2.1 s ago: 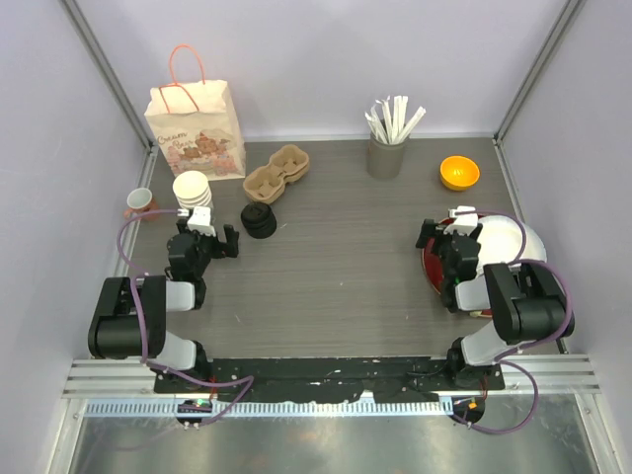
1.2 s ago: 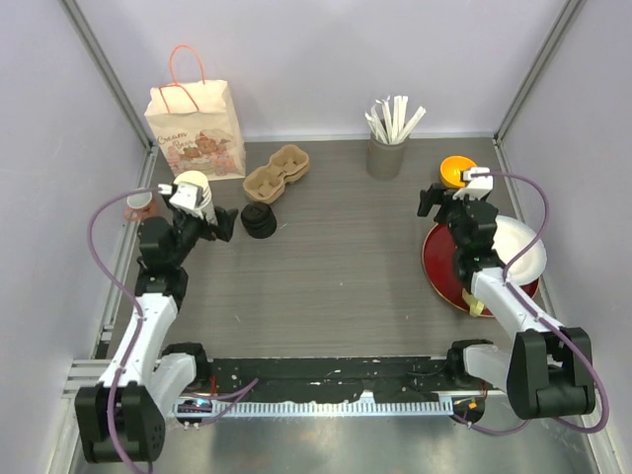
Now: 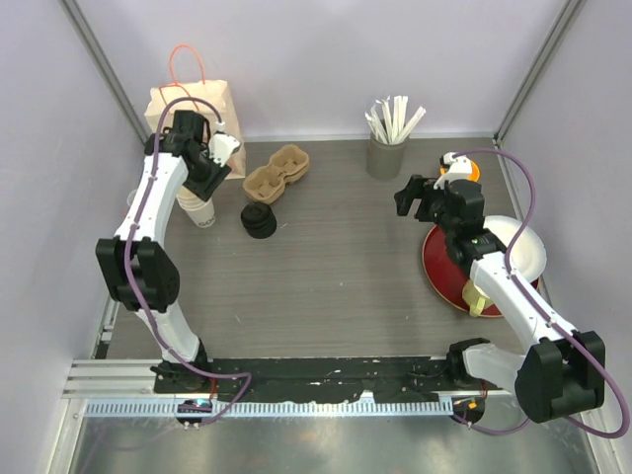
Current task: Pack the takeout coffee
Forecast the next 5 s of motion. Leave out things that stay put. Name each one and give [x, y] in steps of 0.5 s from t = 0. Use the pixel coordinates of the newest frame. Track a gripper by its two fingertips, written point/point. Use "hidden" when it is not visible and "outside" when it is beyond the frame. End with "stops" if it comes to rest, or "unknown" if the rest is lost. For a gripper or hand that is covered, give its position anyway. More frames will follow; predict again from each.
white paper cup: [194, 194] [194, 194] [193, 194] [187, 175] [217, 176] [300, 214] [331, 230] stops
robot's left gripper: [196, 189]/[209, 198] [202, 191]/[204, 193] [201, 192]/[201, 192] [195, 182]/[195, 182] [208, 146]/[208, 146] [326, 226]/[326, 226] [334, 232]/[335, 240] [299, 161]/[313, 191] [187, 186]/[200, 195] [200, 194]/[210, 201] [202, 193]/[206, 196]
robot's right gripper: [398, 195]/[427, 196] [400, 195]/[430, 197] [400, 195]/[431, 197] [402, 194]/[433, 196] [410, 184]/[441, 190] [460, 172]/[494, 189] [461, 181]/[496, 198] [452, 182]/[486, 197] [432, 183]/[465, 195] stops

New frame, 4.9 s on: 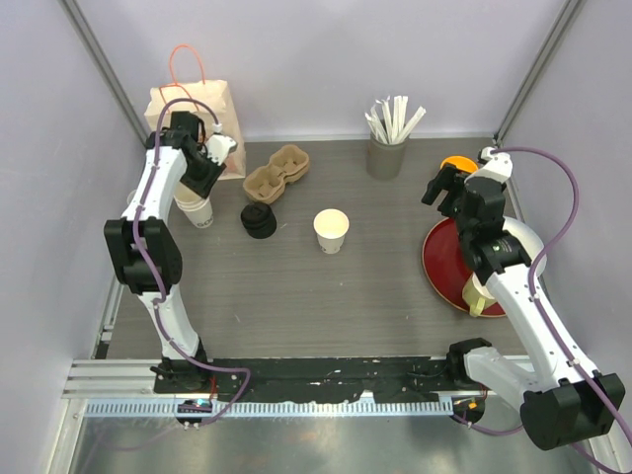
white paper cup: [195, 199] [195, 195] [194, 208] [198, 213] [194, 191] [200, 213] [203, 215] stops
stack of white paper cups: [196, 203] [198, 200] [196, 213] [200, 218] [197, 196] [204, 217] [208, 219] [211, 218] [212, 223] stops
robot's left gripper: [201, 192]/[208, 196] [202, 188]/[202, 188] [198, 205]/[198, 205] [197, 196]/[198, 196] [200, 188]/[200, 188] [208, 210]/[208, 210] stops
robot's right gripper: [432, 184]/[465, 195] [432, 184]/[465, 195] [431, 184]/[464, 195] [431, 184]/[463, 195] [430, 184]/[462, 195] [380, 179]/[403, 186] [254, 167]/[265, 177] [215, 194]/[224, 205] [217, 200]/[224, 209] [218, 200]/[225, 210] [220, 206]/[227, 214]

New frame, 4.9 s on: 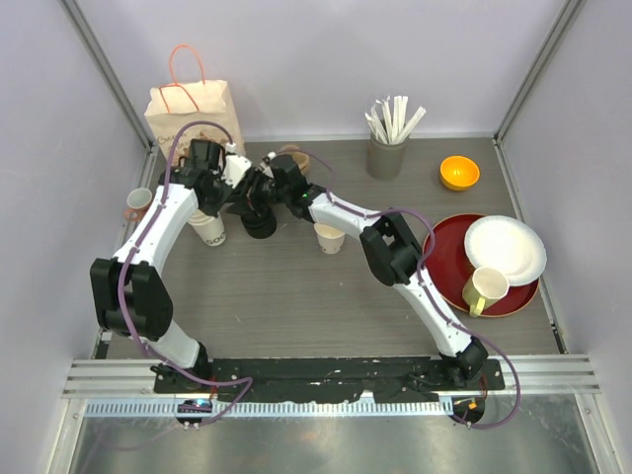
white paper cup: [204, 219] [205, 219] [205, 219] [205, 218] [204, 217] [204, 214] [201, 198] [198, 172] [234, 204] [276, 247] [285, 248]
stack of white paper cups: [207, 223] [208, 224] [208, 224] [208, 223] [207, 222] [207, 218] [206, 214] stops
robot's left gripper: [212, 209]/[212, 209] [213, 209]/[213, 210] [213, 209]/[214, 210] [213, 210]/[213, 210] [213, 209]/[213, 209] [212, 204]/[213, 204] [209, 192]/[209, 192] [191, 173]/[191, 173] [246, 184]/[246, 185] [273, 252]/[273, 253] [288, 251]/[288, 253]
robot's right gripper: [219, 203]/[226, 212] [221, 212]/[227, 221] [222, 207]/[229, 215] [218, 207]/[225, 215] [216, 205]/[222, 213] [216, 206]/[223, 214] [218, 210]/[226, 217] [219, 203]/[228, 210] [300, 143]/[310, 152] [344, 172]/[365, 176] [350, 197]/[372, 200]

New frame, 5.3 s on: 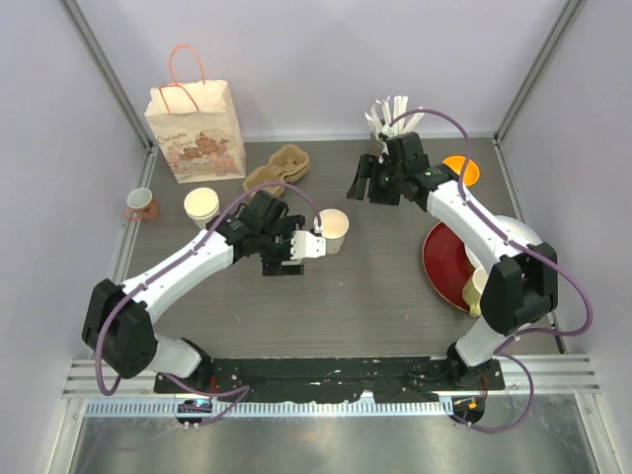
black cup lid: hidden [257, 215] [257, 215] [257, 215] [257, 215] [257, 213] [278, 204] [334, 218] [331, 222] stops
robot's left gripper: [289, 237]/[288, 269] [255, 165]/[272, 183] [253, 199]/[266, 209] [262, 209]/[269, 215] [264, 215]/[267, 217] [266, 216]/[266, 216] [280, 188]/[280, 189] [339, 223]/[339, 223] [339, 227]/[339, 227] [341, 223]/[341, 223] [338, 228]/[338, 228]
robot's right gripper: [349, 197]/[370, 200] [347, 193]/[368, 196] [346, 195]/[367, 199] [346, 196]/[366, 200] [345, 198]/[365, 202] [344, 199]/[365, 203] [348, 197]/[368, 201] [384, 188]/[404, 196] [386, 197]/[407, 204] stops

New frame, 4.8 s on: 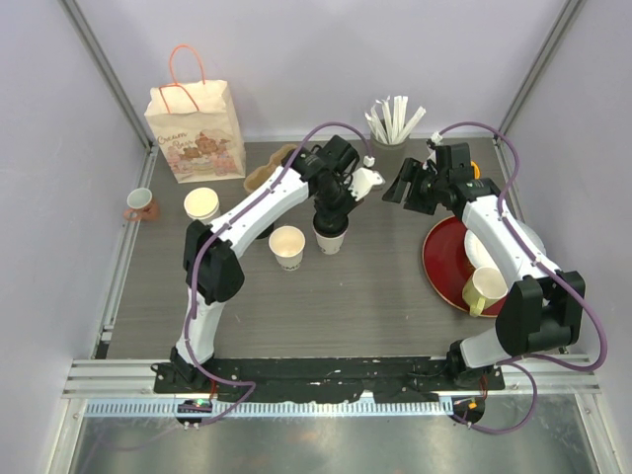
robot's left gripper: [339, 227]/[339, 227] [338, 232]/[338, 232] [339, 231]/[339, 231] [341, 227]/[341, 227] [342, 226]/[342, 226] [338, 227]/[338, 227] [337, 221]/[342, 228] [327, 199]/[332, 204] [307, 212]/[315, 213] [313, 213]/[318, 214] [307, 214]/[313, 214]
robot's right gripper: [385, 198]/[405, 206] [384, 198]/[404, 205] [384, 199]/[404, 206] [384, 201]/[403, 209] [383, 201]/[403, 209] [383, 202]/[403, 210] [382, 203]/[401, 211] [367, 201]/[383, 207] [348, 207]/[356, 210] [348, 219]/[354, 222] [351, 214]/[358, 217]

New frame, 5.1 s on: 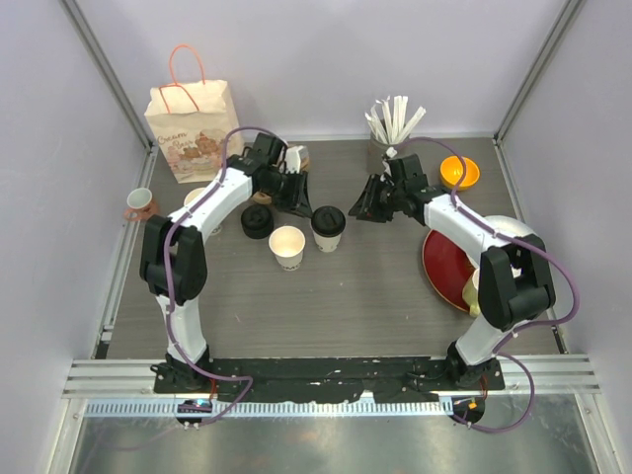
black cup lid: [328, 220] [329, 220] [331, 221] [332, 223] [332, 226] [333, 226] [334, 228] stops
robot's left gripper: [307, 215]/[313, 215] [308, 217]/[315, 217] [310, 218]/[316, 217] [311, 219]/[317, 219] [312, 223]/[318, 222] [312, 221]/[319, 220] [314, 222]/[320, 221] [315, 226]/[321, 225] [310, 226]/[317, 225] [310, 230]/[318, 229] [313, 232]/[319, 231]
robot's right gripper: [350, 214]/[357, 217] [342, 217]/[349, 220] [341, 217]/[350, 220] [347, 210]/[353, 212] [349, 217]/[355, 219] [350, 217]/[356, 219] [350, 222]/[357, 224] [351, 227]/[357, 229] [350, 227]/[358, 229] [342, 224]/[356, 228] [337, 226]/[352, 230]

